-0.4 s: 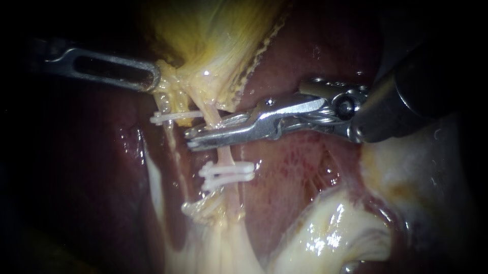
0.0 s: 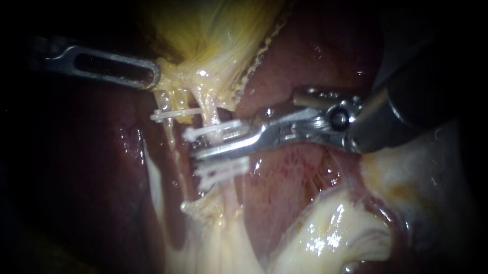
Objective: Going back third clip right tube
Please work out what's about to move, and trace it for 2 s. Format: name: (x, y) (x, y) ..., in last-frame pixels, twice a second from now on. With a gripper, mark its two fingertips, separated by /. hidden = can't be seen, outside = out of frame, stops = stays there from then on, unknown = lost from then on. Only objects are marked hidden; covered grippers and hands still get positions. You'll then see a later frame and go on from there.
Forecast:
white surgical clip: (213, 129) (211, 127) (209, 127) (212, 128) (229, 131)
left gripper: (159, 76)/(158, 72) (157, 77)/(156, 73) (154, 78)/(154, 74) (160, 81)/(159, 76) (179, 89)/(178, 84)
right gripper: (190, 143)/(195, 156) (213, 134)/(210, 173) (261, 125)/(265, 176) (289, 123)/(292, 176) (295, 123)/(298, 177)

